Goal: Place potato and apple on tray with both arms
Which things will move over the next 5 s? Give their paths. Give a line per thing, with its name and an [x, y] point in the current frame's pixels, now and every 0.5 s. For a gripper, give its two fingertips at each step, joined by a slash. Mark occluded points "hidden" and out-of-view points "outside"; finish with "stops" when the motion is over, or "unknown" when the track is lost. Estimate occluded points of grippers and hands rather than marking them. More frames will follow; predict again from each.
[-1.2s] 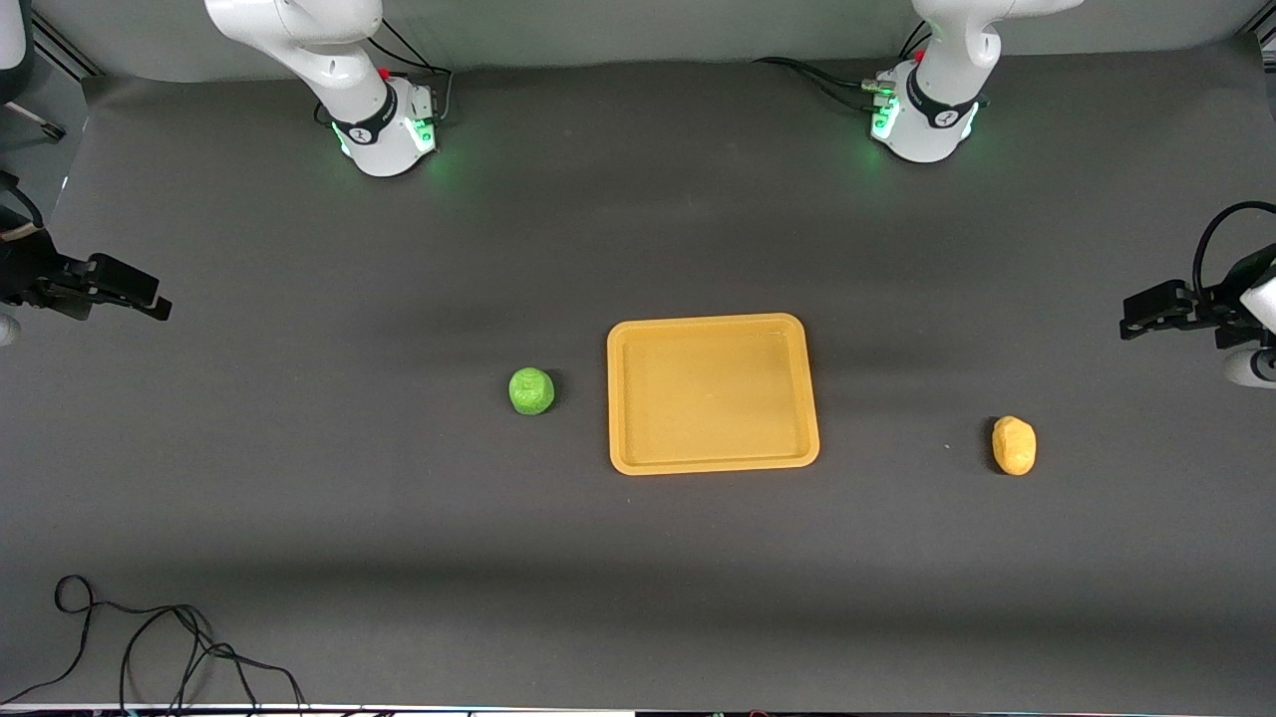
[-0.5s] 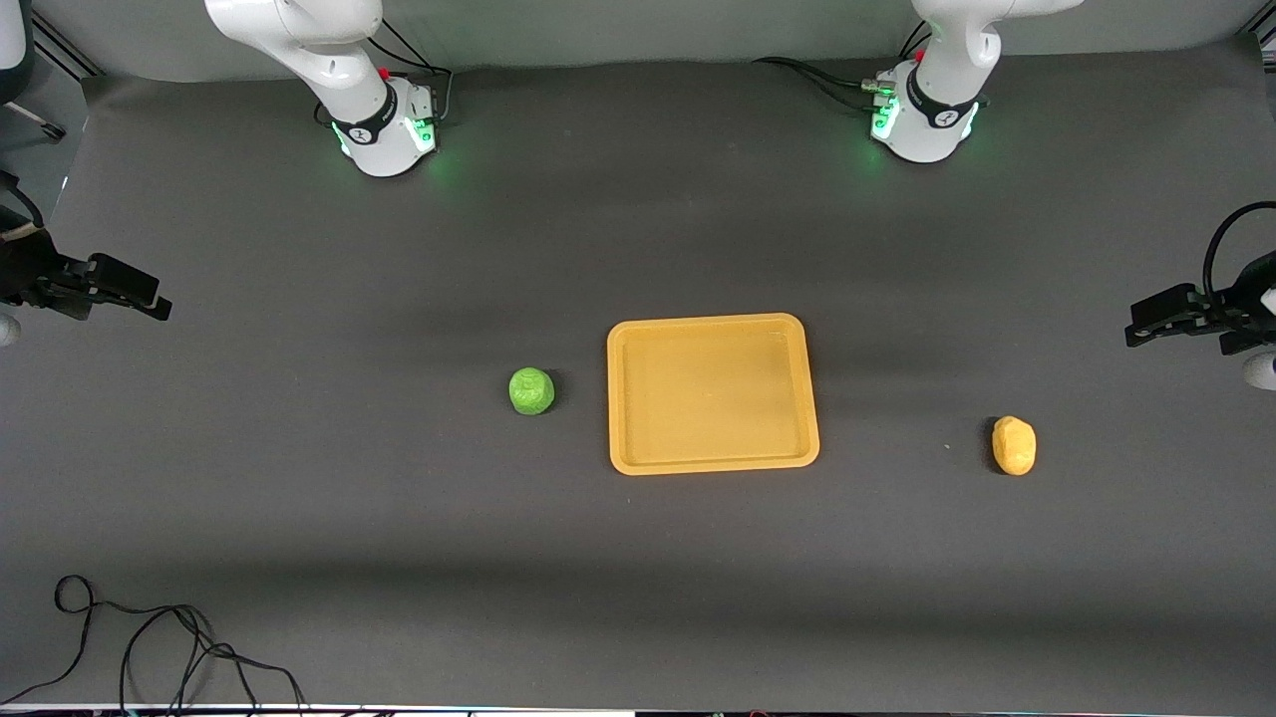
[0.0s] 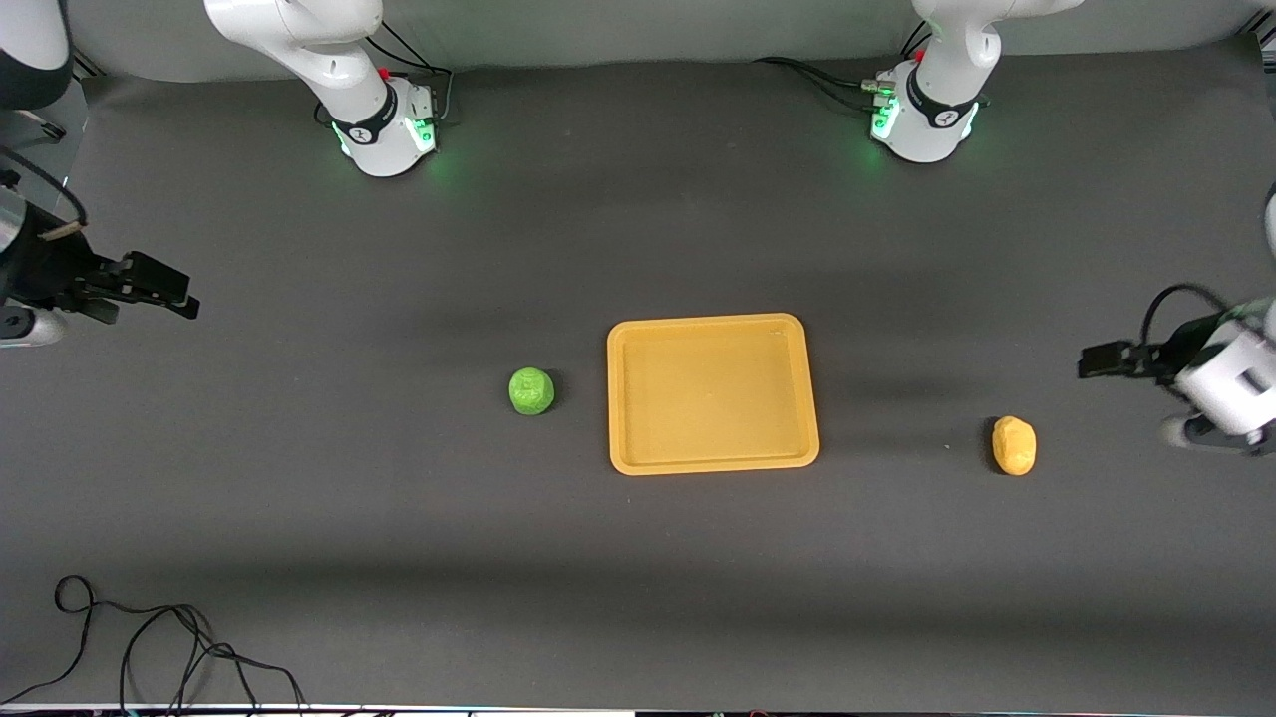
green apple: [530, 390] [530, 390] [530, 390] [530, 390] [530, 390] [530, 390] [530, 390] [528, 391] [506, 379] [470, 343] [518, 331]
yellow potato: [1013, 444] [1013, 444] [1017, 440] [990, 432] [943, 421] [882, 407] [807, 393] [794, 394] [789, 391] stops
robot's left gripper: [1083, 370]/[1156, 377] [1022, 428]/[1082, 435] [1013, 454]/[1067, 460] [1009, 445]/[1047, 450] [996, 441]/[1026, 444] [851, 409]/[882, 413] [784, 398]/[814, 400] [773, 396]/[802, 397] [766, 395]/[803, 397] [800, 409]/[853, 409] [969, 422]/[1044, 424]
robot's right gripper: [118, 316]/[193, 312] [207, 328]/[280, 316] [409, 349]/[481, 343] [454, 351]/[524, 350] [467, 377]/[528, 378] [494, 389]/[547, 388] [505, 399]/[555, 398] [513, 398]/[551, 397] [487, 388]/[527, 389] [437, 329]/[487, 329] [461, 342]/[510, 343]

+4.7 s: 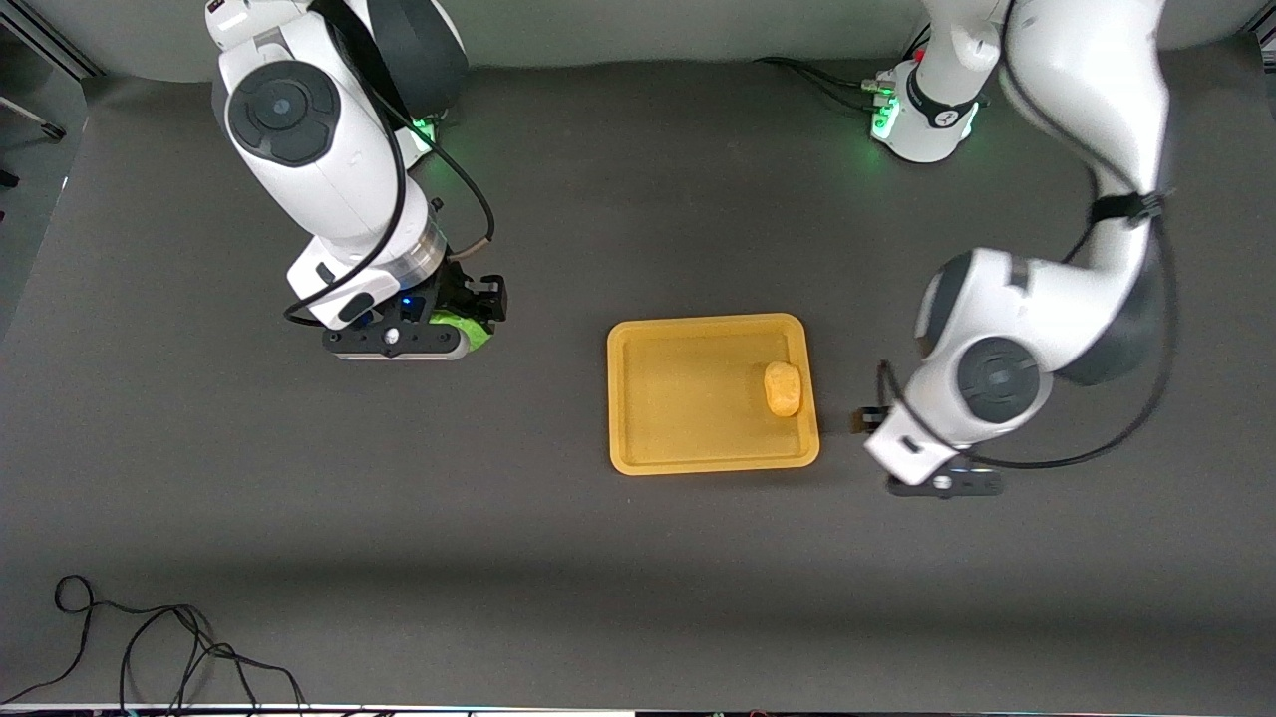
green apple: [459, 327] [564, 334] [670, 342] [709, 362] [704, 388] stops
robot's left gripper: [874, 428]/[941, 426] [1027, 398]/[1105, 404] [1115, 350]/[1206, 352] [1096, 359]/[1179, 361] [1102, 310]/[1190, 313] [1105, 311]/[1189, 312] [1099, 315]/[1183, 317] stops
robot's right gripper: [437, 328]/[488, 328] [517, 349]/[565, 351] [685, 317]/[730, 319] [682, 381]/[719, 382] [681, 393]/[724, 394] [659, 361]/[721, 366] [505, 309]/[582, 318] [234, 306]/[312, 313] [109, 313]/[184, 320] [94, 314]/[169, 320] [107, 315]/[180, 319]

